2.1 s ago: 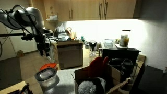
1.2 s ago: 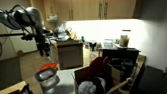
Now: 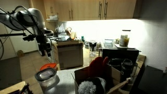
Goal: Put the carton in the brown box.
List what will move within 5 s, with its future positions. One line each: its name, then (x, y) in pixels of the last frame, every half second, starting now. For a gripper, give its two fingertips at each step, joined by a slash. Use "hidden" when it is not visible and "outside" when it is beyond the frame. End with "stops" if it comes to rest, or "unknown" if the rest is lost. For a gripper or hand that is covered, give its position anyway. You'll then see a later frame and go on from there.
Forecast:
gripper: (49, 56)/(44, 56) (54, 57)/(49, 56) (60, 55)/(57, 56) (68, 59)/(65, 59) (71, 65)/(69, 65) (74, 69)/(71, 69) (75, 71)/(72, 71) (81, 70)/(76, 71) (81, 72)/(74, 74) (82, 74)/(74, 76) (83, 75)/(75, 78)

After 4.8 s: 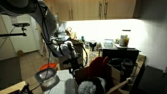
white carton with blue cap: hidden hidden hidden hidden hidden hidden hidden hidden hidden (86, 72) (85, 68)
gripper: (83, 74)/(75, 77) (82, 76)/(74, 78) (83, 74)/(75, 77) (84, 75)/(77, 79) (86, 80)/(78, 83) (85, 79)/(78, 82) (84, 79)/(79, 81) (83, 79)/(80, 81) (83, 79)/(80, 80) (81, 77)/(78, 78) (79, 69)/(76, 70)

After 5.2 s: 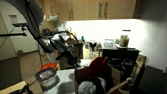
white carton with blue cap: (85, 65) (84, 59) (82, 53) (81, 46) (81, 40) (80, 37) (77, 34) (73, 35) (71, 38) hidden hidden
gripper: (78, 67)/(76, 68) (77, 61)/(75, 62) (75, 55)/(73, 57) (75, 49)/(73, 50) (76, 41)/(74, 43) (75, 38)/(73, 40) (72, 36)/(70, 38) (68, 37)/(66, 39) (66, 40)/(63, 41) (66, 40)/(62, 42) (69, 38)/(63, 40)

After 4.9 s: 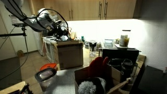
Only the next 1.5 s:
gripper: (69, 38)/(63, 40) (72, 39)/(67, 42) (71, 47)/(66, 49) (67, 53)/(61, 53)

